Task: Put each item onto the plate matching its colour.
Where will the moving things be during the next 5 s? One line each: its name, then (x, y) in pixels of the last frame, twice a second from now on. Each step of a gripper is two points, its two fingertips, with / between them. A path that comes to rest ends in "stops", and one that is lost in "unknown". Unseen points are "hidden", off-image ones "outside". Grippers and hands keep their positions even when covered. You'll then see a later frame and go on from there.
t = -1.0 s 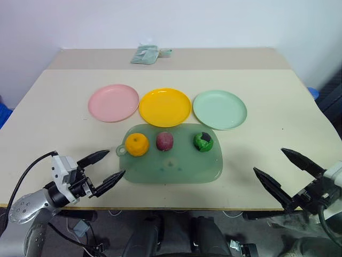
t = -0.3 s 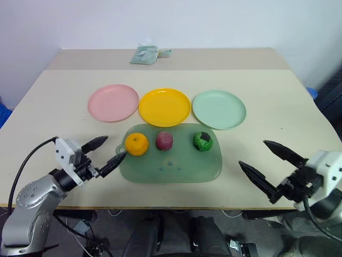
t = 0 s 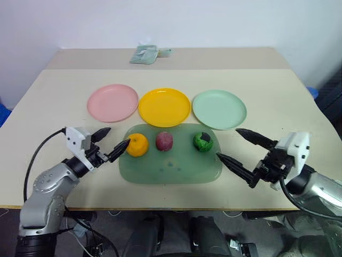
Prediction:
orange: (137, 145) (135, 143) (132, 137) (141, 118) (164, 92) (160, 104) (158, 106) stops
purple sweet potato: (165, 141) (166, 141) (168, 140) (167, 140) (167, 140) (167, 140) (166, 140) (165, 139) (163, 137) (114, 91) (113, 96)
left gripper: (111, 128)/(130, 139) (124, 133)/(143, 144) (127, 129)/(145, 138) (134, 112)/(153, 118) (159, 86)/(177, 91) (159, 87)/(178, 95) (157, 112)/(171, 127) (159, 124)/(171, 140) (160, 131)/(172, 143) (106, 88)/(124, 89) (105, 93)/(122, 95)
right gripper: (235, 130)/(216, 153) (214, 136)/(203, 163) (215, 130)/(205, 154) (216, 120)/(203, 142) (218, 104)/(201, 124) (220, 103)/(202, 123) (229, 114)/(210, 132) (237, 127)/(218, 145) (243, 133)/(223, 153) (232, 120)/(214, 141) (207, 104)/(192, 125)

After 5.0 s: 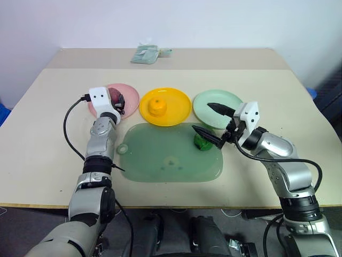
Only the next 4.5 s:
orange: (158, 107) (158, 107) (157, 107) (153, 107) (153, 107) (153, 107) (153, 107) (153, 107) (153, 107) (150, 107)
purple sweet potato: (113, 96) (115, 101) (116, 108) (105, 109) (104, 110) (104, 110) (104, 110) (103, 111) (103, 111) (100, 111)
green toy cabbage: (204, 141) (204, 141) (203, 141) (200, 140) (200, 139) (201, 138) (201, 138) (201, 137) (206, 106) (220, 102)
left gripper: (105, 93)/(122, 95) (114, 96)/(134, 100) (158, 118)/(169, 135) (148, 132)/(153, 155) (139, 141)/(141, 168) (134, 143)/(137, 172) (134, 145)/(138, 173) (135, 146)/(139, 174) (134, 141)/(143, 164) (127, 126)/(143, 147)
right gripper: (207, 104)/(192, 125) (208, 107)/(193, 128) (219, 121)/(202, 139) (205, 123)/(189, 140) (201, 127)/(188, 141) (198, 125)/(187, 136) (198, 123)/(187, 134) (200, 129)/(186, 141) (207, 99)/(194, 107) (218, 95)/(205, 99)

